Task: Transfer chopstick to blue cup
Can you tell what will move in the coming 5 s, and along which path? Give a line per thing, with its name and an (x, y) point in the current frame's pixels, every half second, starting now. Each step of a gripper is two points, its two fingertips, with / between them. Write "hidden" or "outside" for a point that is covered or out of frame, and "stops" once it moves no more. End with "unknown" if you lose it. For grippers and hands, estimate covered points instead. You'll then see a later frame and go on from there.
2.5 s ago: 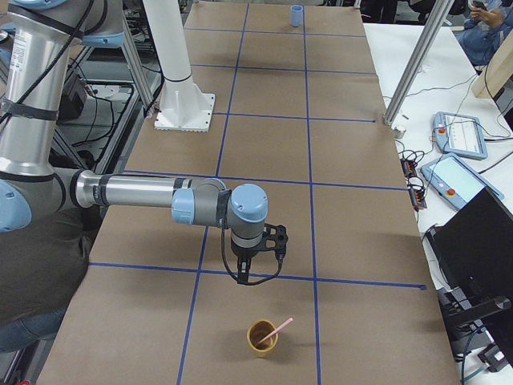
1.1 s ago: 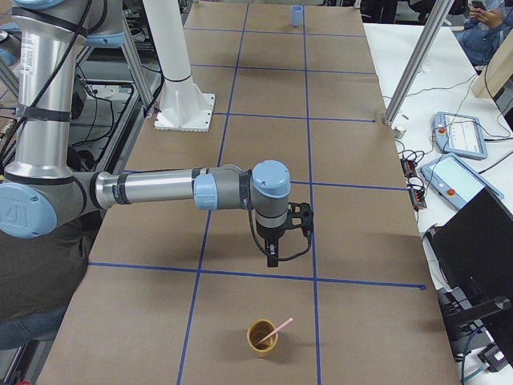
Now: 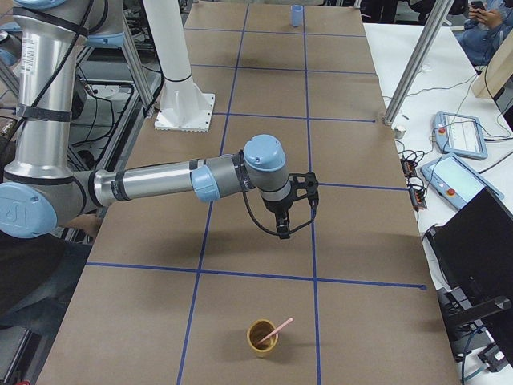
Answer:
blue cup: (297, 15) (297, 15) (297, 15) (297, 15) (298, 16) (301, 18) (309, 23) (301, 46) (291, 72) (281, 98) (277, 105)
robot's left gripper: outside outside/(299, 5) (298, 12)/(294, 19) (297, 15)/(293, 21) (295, 19)/(294, 20) (300, 15)/(300, 15) (308, 21)/(308, 21) (302, 59)/(301, 59) (288, 85)/(288, 86) (280, 104)/(279, 104) (278, 106)/(278, 107)

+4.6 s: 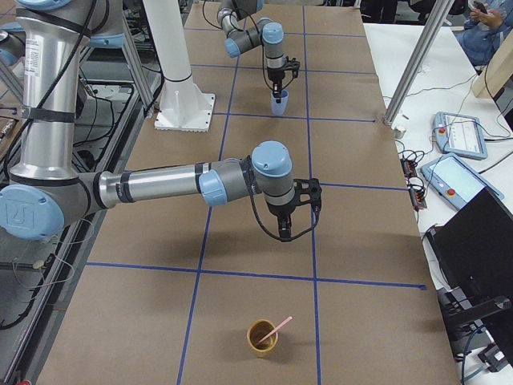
robot's left gripper: (278, 105)/(278, 105) (277, 107)/(277, 107) (274, 109)/(274, 109) (276, 101)/(272, 110) (284, 81)/(279, 91) (312, 47)/(304, 57) (319, 18)/(312, 28) (311, 8)/(306, 17) outside/(302, 0) outside outside
robot's right gripper: (287, 212)/(288, 238) (287, 212)/(288, 239) (287, 212)/(288, 239) (287, 211)/(288, 238) (286, 211)/(288, 238) (285, 215)/(287, 241) (284, 218)/(285, 245) (282, 220)/(284, 247) (271, 230)/(273, 257) (257, 244)/(259, 273) (251, 276)/(257, 306)

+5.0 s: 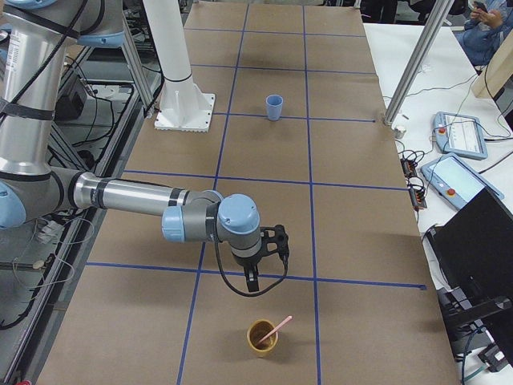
pink chopstick: (273, 332) (273, 332) (273, 332) (273, 332) (273, 332) (273, 332) (273, 332) (274, 332) (274, 333) (276, 331) (283, 325)
robot's right gripper: (251, 277)/(257, 308) (258, 295)/(265, 328) (266, 307)/(275, 340) (271, 311)/(280, 339) (280, 311)/(289, 334) (285, 313)/(292, 332) (287, 317)/(290, 327) (288, 317)/(290, 322) (290, 318)/(292, 321) (294, 320)/(295, 323) (303, 314)/(304, 318)

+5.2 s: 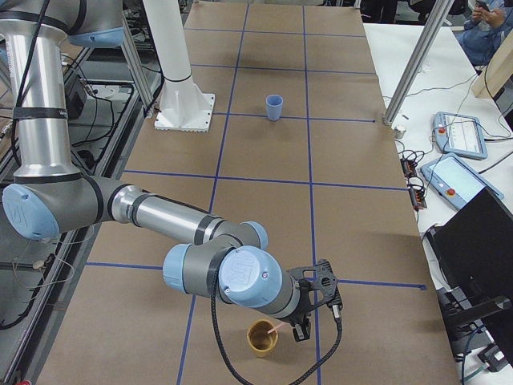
pink chopstick: (285, 323) (296, 294) (303, 256) (304, 202) (305, 148) (301, 119) (295, 95) (291, 84) (287, 86) (285, 89) (282, 93)
robot's right gripper: (306, 311)/(307, 315) (319, 291)/(320, 295) (333, 242)/(334, 246) (338, 175)/(338, 178) (326, 130)/(327, 132) (317, 104)/(317, 106) (309, 84)/(309, 86) (303, 73)/(302, 74) (303, 79)/(302, 80) (301, 71)/(300, 72) (297, 83)/(296, 84)

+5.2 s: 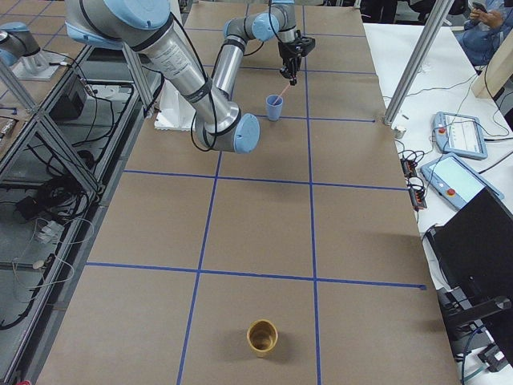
robot's right gripper: (295, 86)/(294, 87) (289, 90)/(289, 91) (288, 94)/(287, 95) (291, 89)/(286, 96) (305, 78)/(298, 91) (323, 108)/(323, 123) (323, 162)/(328, 180) (293, 218)/(296, 242) (263, 249)/(261, 276) (259, 254)/(260, 282) (263, 252)/(265, 279)

